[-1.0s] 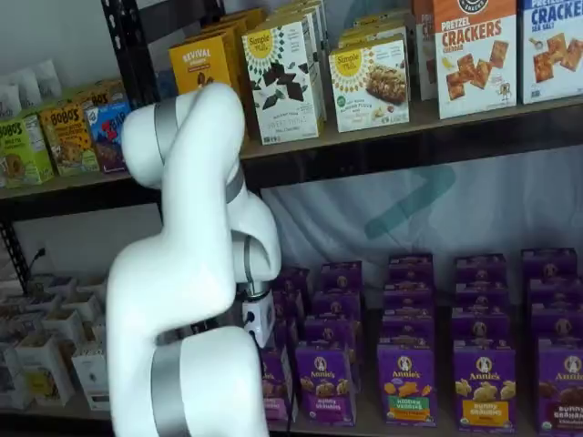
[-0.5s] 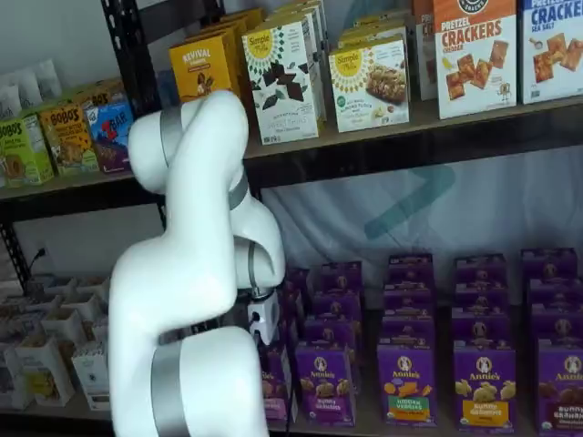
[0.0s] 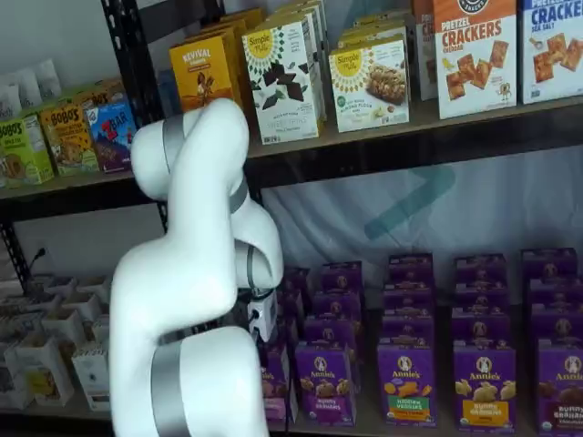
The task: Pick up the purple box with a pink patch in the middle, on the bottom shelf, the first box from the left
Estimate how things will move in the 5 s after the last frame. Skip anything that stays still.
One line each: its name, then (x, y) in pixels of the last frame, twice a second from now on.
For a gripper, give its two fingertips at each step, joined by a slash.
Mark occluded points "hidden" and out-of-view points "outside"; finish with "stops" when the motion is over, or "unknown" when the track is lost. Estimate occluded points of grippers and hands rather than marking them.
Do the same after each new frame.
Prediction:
gripper: (263, 363)/(273, 334) (263, 364)/(272, 336) (262, 369)/(272, 341) (265, 372)/(275, 345) (267, 375)/(276, 348) (266, 377)/(275, 350) (265, 376)/(272, 354) (264, 376)/(270, 359) (265, 375)/(270, 361) stops

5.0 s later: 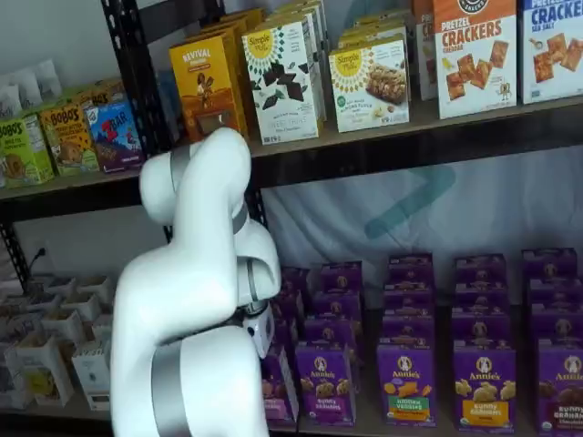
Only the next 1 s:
purple box with pink patch: (262, 383) (258, 388) (253, 393)
gripper: (266, 372)/(269, 362) (259, 376)/(262, 366) (255, 377)/(259, 367)

